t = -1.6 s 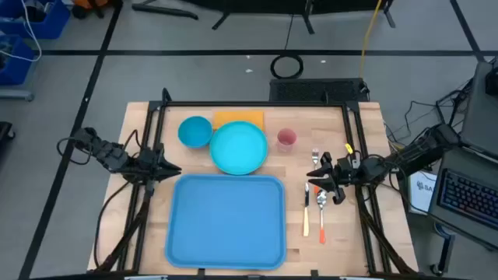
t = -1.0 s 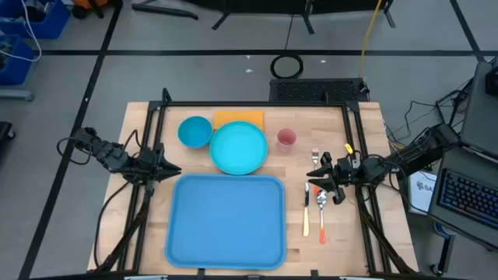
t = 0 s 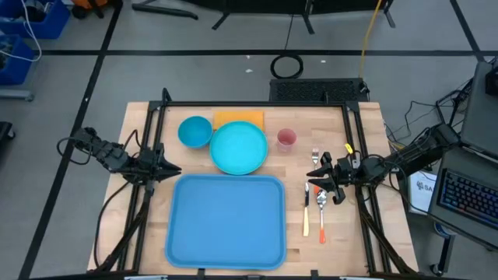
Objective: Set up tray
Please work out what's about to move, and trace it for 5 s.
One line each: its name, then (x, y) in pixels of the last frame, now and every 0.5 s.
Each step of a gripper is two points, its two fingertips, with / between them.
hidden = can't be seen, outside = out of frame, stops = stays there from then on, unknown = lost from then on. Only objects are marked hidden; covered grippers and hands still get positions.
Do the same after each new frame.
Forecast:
robot's left gripper: (183, 169)/(182, 172) (183, 169)/(182, 172) (183, 169)/(182, 172) (183, 169)/(182, 172) (183, 169)/(182, 172) (183, 169)/(182, 173) (181, 166)/(180, 169) (176, 154)/(176, 157) (175, 150)/(174, 153) (180, 157)/(179, 160) (185, 161)/(185, 164)
robot's right gripper: (308, 181)/(306, 176) (308, 181)/(307, 176) (310, 175)/(309, 171) (309, 173)/(308, 169) (304, 177)/(303, 173) (288, 174)/(288, 169) (273, 168)/(274, 163) (253, 184)/(253, 178) (245, 182)/(245, 177) (236, 177)/(236, 172) (240, 177)/(242, 169)

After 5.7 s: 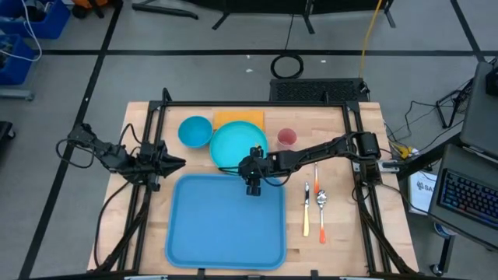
teal plate: (238, 148) (238, 148) (238, 148) (240, 147) (242, 146) (245, 144) (243, 148) (233, 167) (231, 190) (232, 204) (231, 213)
pink cup: (286, 140) (286, 140) (286, 140) (294, 147) (307, 159) (319, 171) (324, 179) stops
robot's right gripper: (242, 177)/(243, 169) (241, 177)/(242, 169) (244, 173)/(245, 166) (244, 171)/(245, 168) (245, 169)/(245, 169) (244, 168)/(244, 168) (240, 170)/(240, 170) (234, 197)/(234, 197) (239, 221)/(239, 221) (240, 239)/(240, 239) (242, 245)/(242, 245)

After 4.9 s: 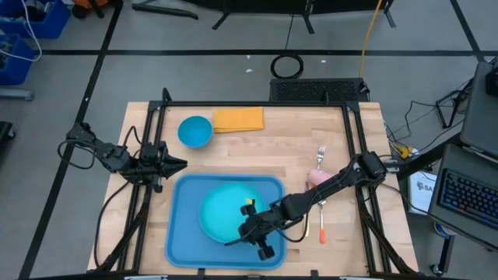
robot's right gripper: (242, 242)/(242, 242) (241, 247)/(241, 247) (243, 251)/(243, 251) (244, 250)/(244, 250) (244, 249)/(244, 249) (244, 249)/(244, 248) (243, 252)/(241, 247) (233, 247)/(230, 242) (219, 211)/(218, 205) (209, 177)/(209, 171) (210, 160)/(209, 154)

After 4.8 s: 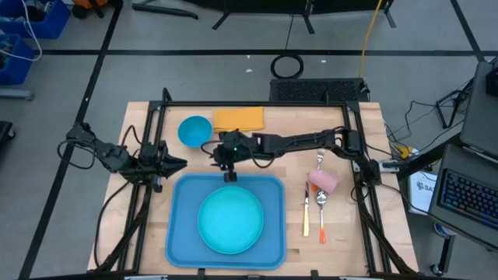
robot's left gripper: (188, 161)/(188, 164) (187, 161)/(187, 163) (187, 159)/(187, 162) (187, 155)/(188, 157) (190, 150)/(191, 152) (200, 149)/(201, 151) (199, 143)/(202, 146) (198, 135)/(205, 142) (199, 135)/(206, 142) (199, 139)/(206, 146) (202, 141)/(202, 141)
robot's right gripper: (210, 164)/(209, 158) (209, 153)/(209, 147) (212, 145)/(212, 139) (215, 174)/(214, 167) (222, 203)/(221, 198) (225, 221)/(224, 216) (238, 219)/(238, 213) (249, 208)/(249, 200) (249, 207)/(248, 199) stops

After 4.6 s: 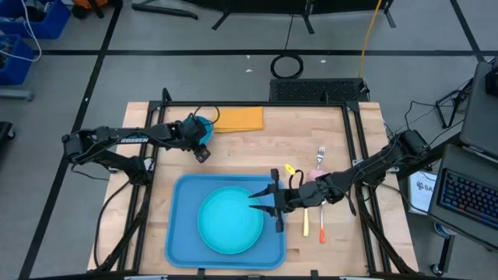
blue bowl: (196, 132) (196, 133) (197, 135) (208, 160) (214, 183) (219, 200) (226, 211) (228, 216) stops
robot's left gripper: (199, 139)/(205, 146) (202, 141)/(202, 142) (207, 148)/(207, 149) (214, 177)/(214, 177) (214, 201)/(214, 201) (219, 219)/(219, 219) (219, 233)/(219, 233) (222, 236)/(222, 236) stops

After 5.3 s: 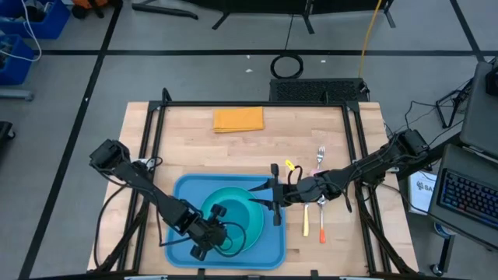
robot's left gripper: (226, 234)/(223, 240) (221, 224)/(219, 231) (209, 207)/(209, 214) (203, 204)/(205, 211) stops
robot's right gripper: (248, 198)/(248, 191) (248, 190)/(249, 183) (266, 169)/(270, 164) (279, 178)/(283, 173) (293, 176)/(295, 175) (306, 188)/(309, 186) (317, 190)/(323, 188) (331, 192)/(337, 190) (330, 190)/(336, 188) (324, 188)/(329, 186) (319, 185)/(322, 183)

